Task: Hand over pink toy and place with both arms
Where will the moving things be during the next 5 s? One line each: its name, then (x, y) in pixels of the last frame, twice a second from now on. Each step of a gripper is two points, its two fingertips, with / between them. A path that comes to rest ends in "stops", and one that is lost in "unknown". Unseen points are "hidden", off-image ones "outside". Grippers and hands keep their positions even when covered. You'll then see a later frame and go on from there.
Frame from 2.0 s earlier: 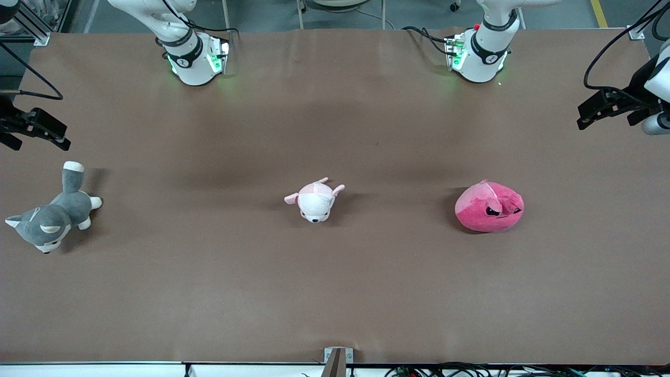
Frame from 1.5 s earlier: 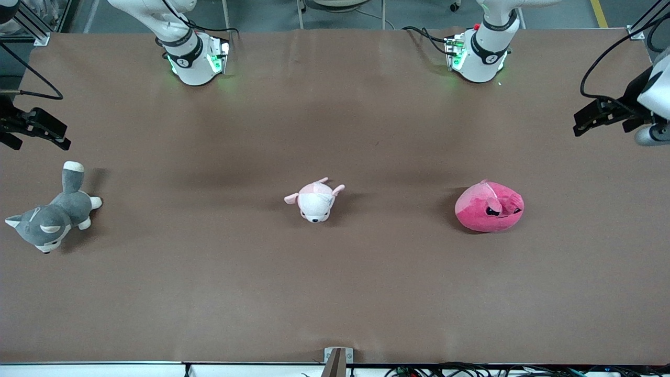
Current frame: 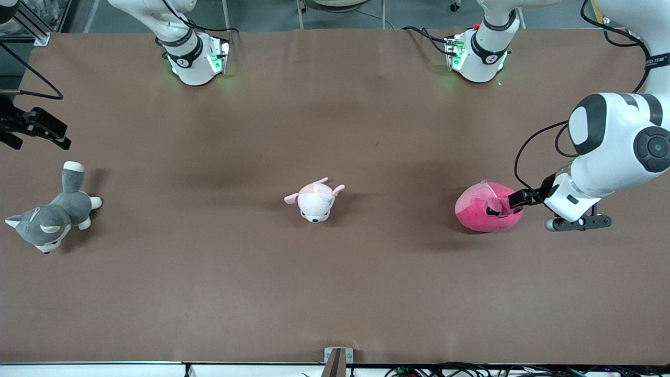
round hot pink plush toy: (489, 206) (489, 206) (489, 206) (477, 204) (462, 200) (427, 191) (376, 178) (325, 164) (306, 158) (296, 155) (285, 150)
robot's left gripper: (512, 206)/(545, 203) (509, 210)/(533, 208) (507, 206)/(524, 205) (509, 206)/(513, 206) (491, 202)/(495, 202) (431, 176)/(435, 176) (382, 153)/(385, 152) (329, 148)/(333, 148) (310, 141)/(314, 141) (300, 139)/(304, 139) (292, 132)/(296, 132)
robot's right gripper: (20, 145)/(65, 146) (24, 144)/(68, 145) (30, 142)/(73, 142) (38, 136)/(79, 136) (64, 134)/(100, 130) (101, 129)/(129, 120) (150, 128)/(172, 114) (209, 126)/(234, 116) (233, 135)/(258, 126) (249, 138)/(274, 130) (254, 142)/(279, 134)

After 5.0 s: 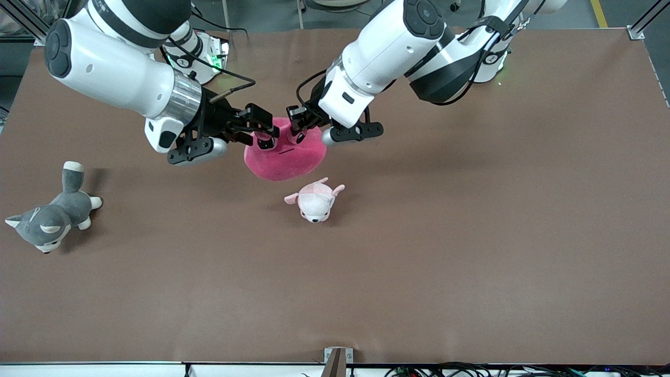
round hot pink plush toy: (285, 150) (285, 149) (281, 152) (269, 159) (211, 184) (181, 202) (179, 206) (182, 206) (186, 208) (183, 211) (180, 212)
robot's left gripper: (292, 133)/(296, 132) (291, 132)/(295, 131) (289, 137)/(304, 135) (341, 189)/(374, 180) (440, 226)/(474, 215) (508, 220)/(546, 211) (540, 201)/(584, 195) (569, 198)/(615, 195) (581, 177)/(629, 175) (579, 159)/(624, 158) (572, 125)/(618, 124)
robot's right gripper: (254, 142)/(279, 134) (265, 142)/(272, 139) (267, 141)/(270, 140) (253, 148)/(256, 147) (187, 172)/(190, 172) (155, 199)/(157, 199) (153, 201)/(155, 201) (158, 202)/(160, 202) (164, 205)/(165, 205) (147, 211)/(154, 212) (104, 199)/(126, 199)

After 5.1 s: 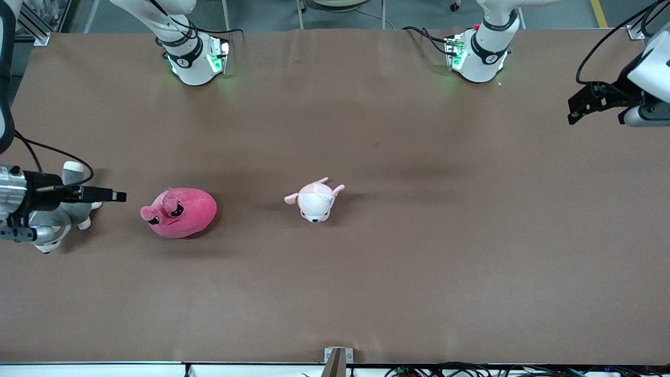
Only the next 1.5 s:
robot's right gripper: (99, 197)/(123, 197) (50, 179)/(91, 178) (5, 155)/(51, 157) (21, 143)/(66, 145)

